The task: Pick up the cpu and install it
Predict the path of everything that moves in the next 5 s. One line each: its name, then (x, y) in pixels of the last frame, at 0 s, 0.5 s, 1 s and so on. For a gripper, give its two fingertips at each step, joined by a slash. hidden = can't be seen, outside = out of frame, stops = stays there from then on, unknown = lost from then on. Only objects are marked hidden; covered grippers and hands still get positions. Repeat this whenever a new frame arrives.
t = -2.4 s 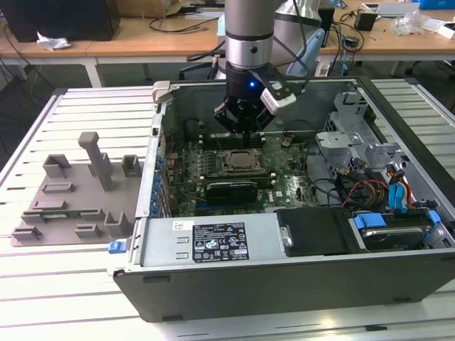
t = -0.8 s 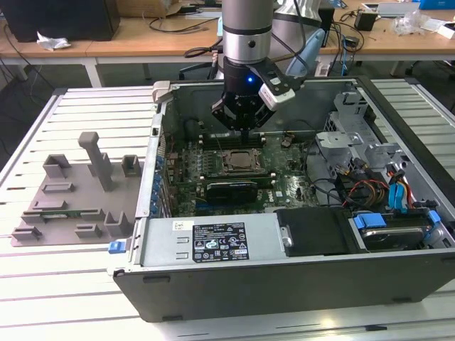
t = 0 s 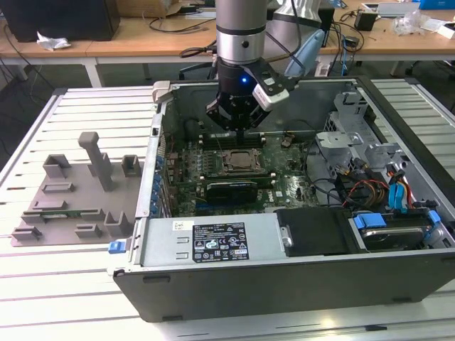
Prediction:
metal CPU socket locking lever: (219, 143) (219, 143) (219, 143) (219, 143) (219, 143) (219, 143) (221, 144) (231, 144) (235, 144) stops
gripper: (240, 144)/(239, 144) (230, 145)/(230, 145) (222, 145)/(221, 145) (214, 145)/(213, 145) (211, 141)/(210, 141) (209, 135)/(209, 135) (210, 131)/(209, 131) (224, 131)/(223, 131) (231, 132)/(230, 132) (233, 135)/(233, 135) (235, 137)/(235, 137)

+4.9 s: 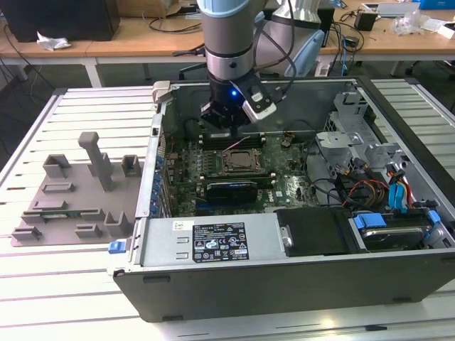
gripper: (235, 136)/(234, 136) (237, 139)/(237, 139) (239, 141)/(239, 141) (239, 140)/(239, 140) (240, 142)/(240, 142) (242, 143)/(241, 143) stops

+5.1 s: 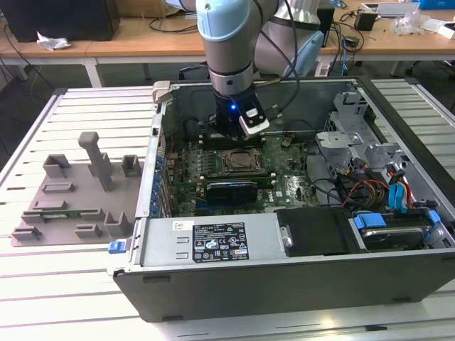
gripper: (243, 146)/(242, 146) (244, 147)/(243, 147) (245, 148)/(244, 148) (245, 148)/(244, 148) (245, 149)/(245, 149) (245, 147)/(245, 147) (246, 148)/(246, 148) (247, 155)/(247, 155) (249, 158)/(249, 158) (246, 158)/(246, 158) (241, 159)/(241, 159)

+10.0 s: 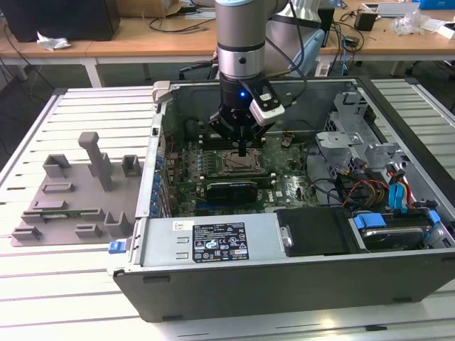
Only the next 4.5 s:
gripper: (243, 155)/(243, 155) (244, 159)/(243, 159) (244, 163)/(244, 163) (243, 164)/(243, 164) (240, 165)/(240, 165) (238, 167)/(237, 167) (235, 169)/(235, 169) stops

